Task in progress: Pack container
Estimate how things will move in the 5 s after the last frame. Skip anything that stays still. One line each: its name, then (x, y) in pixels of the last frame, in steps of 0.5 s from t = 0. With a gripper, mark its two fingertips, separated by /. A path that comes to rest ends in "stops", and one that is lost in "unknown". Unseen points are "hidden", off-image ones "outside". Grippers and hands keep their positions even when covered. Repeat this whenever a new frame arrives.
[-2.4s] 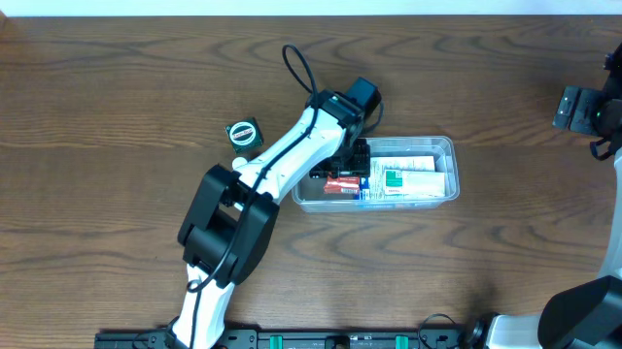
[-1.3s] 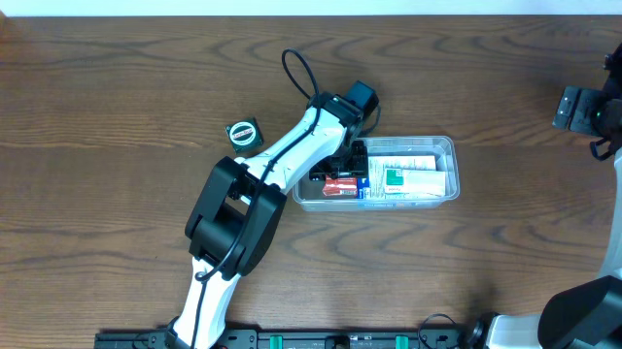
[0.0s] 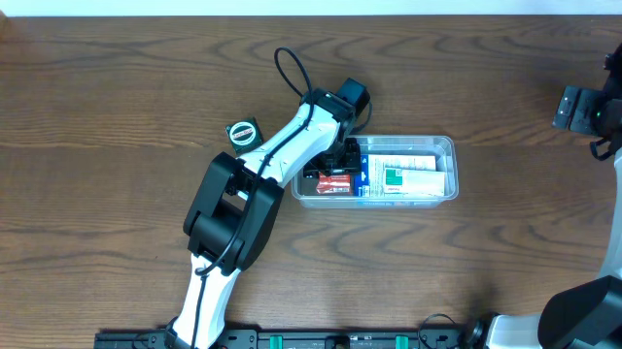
robot's left gripper: (320, 175)/(350, 174) (319, 175)/(353, 175) (319, 175)/(354, 175) (320, 174)/(355, 175) (319, 173)/(354, 172) (325, 172)/(360, 172) (328, 169)/(364, 170) (289, 113)/(332, 114) (204, 108)/(246, 99) (219, 137)/(257, 126) (228, 140)/(267, 129)

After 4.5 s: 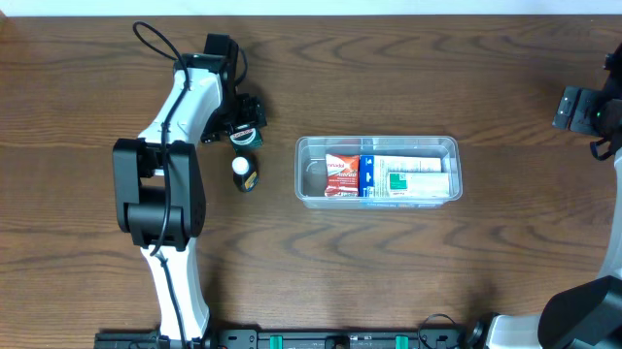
dark green box with round white logo: (244, 135) (245, 134) (246, 134) (243, 129) (245, 125) (289, 133) (336, 154) (345, 170) (347, 172) stops
robot's left gripper: (219, 137)/(257, 126) (228, 140)/(267, 129) (232, 139)/(259, 132) (228, 148)/(256, 143) (224, 125)/(255, 121) (281, 130)/(312, 129) (334, 154)/(367, 160) (330, 171)/(362, 174) (332, 170)/(363, 173) (333, 167)/(364, 172) (329, 172)/(359, 178)

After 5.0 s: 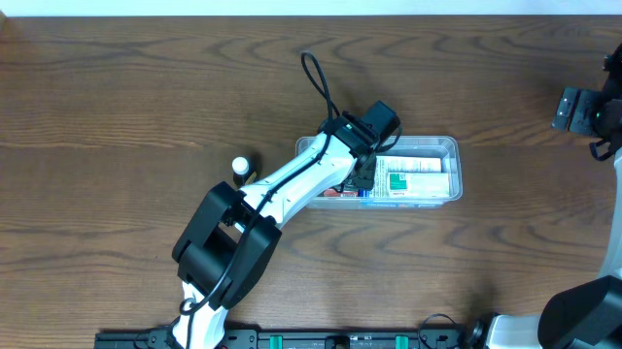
small dark bottle with white cap: (245, 174) (245, 174) (245, 174) (245, 174) (245, 174) (245, 174) (245, 174) (245, 175) (245, 177) (245, 173) (244, 151)
robot's left gripper: (329, 172)/(359, 178) (324, 171)/(364, 178) (323, 157)/(371, 166) (221, 145)/(274, 141) (197, 153)/(247, 151) (214, 165)/(258, 166) (224, 167)/(257, 168) (230, 172)/(254, 172) (236, 172)/(248, 171) (234, 174)/(247, 173) (235, 148)/(249, 147)

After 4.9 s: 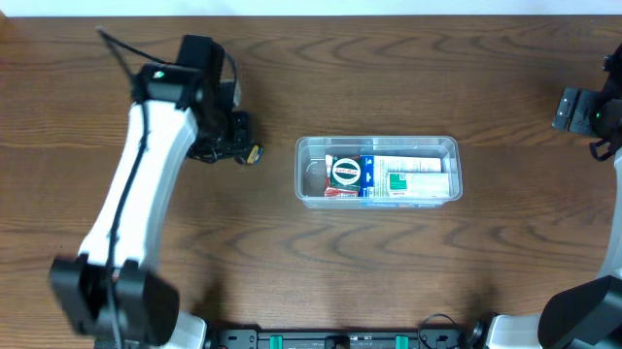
small dark bottle with white cap: (244, 151) hidden hidden (307, 165) (308, 170) (309, 175) (310, 175) (310, 175) hidden hidden (310, 174)
robot's left gripper: (233, 151)/(246, 149) (277, 145)/(291, 145) (299, 155)/(313, 156) (301, 166)/(315, 165) (302, 169)/(315, 169) (308, 178)/(321, 178) (305, 179)/(324, 180) (298, 179)/(332, 180) (288, 157)/(342, 171) (224, 215)/(284, 238) (215, 190)/(272, 203)

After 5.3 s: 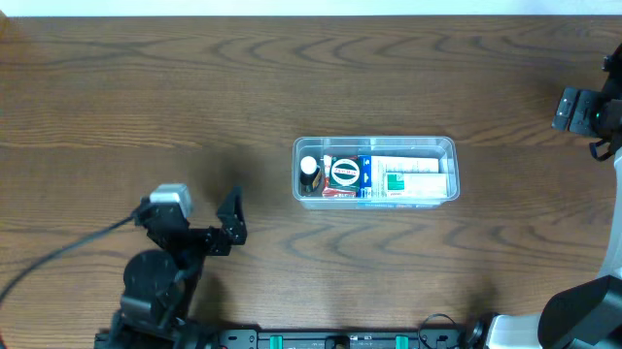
robot's left gripper: (186, 186)/(238, 186) (178, 183)/(227, 185) (175, 187)/(225, 189) (175, 197)/(222, 194) stops
robot's right gripper: (566, 109)/outside (566, 109)/outside (566, 109)/outside (566, 109)/outside (566, 109)/outside (566, 109)/outside (525, 99)/(586, 102) (427, 99)/(488, 78) (472, 102)/(549, 85) (458, 167)/(522, 155) (450, 188)/(507, 180)

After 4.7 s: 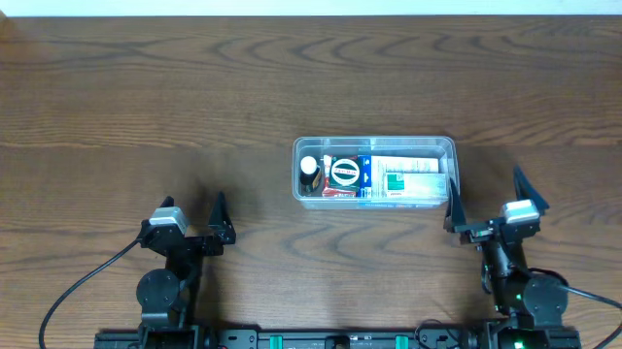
robot's right gripper: (453, 180)/(512, 171) (447, 193)/(501, 186) (447, 197)/(501, 190) (456, 194)/(510, 193) (460, 193)/(515, 194) (460, 193)/(515, 194) (469, 190)/(522, 197) stops

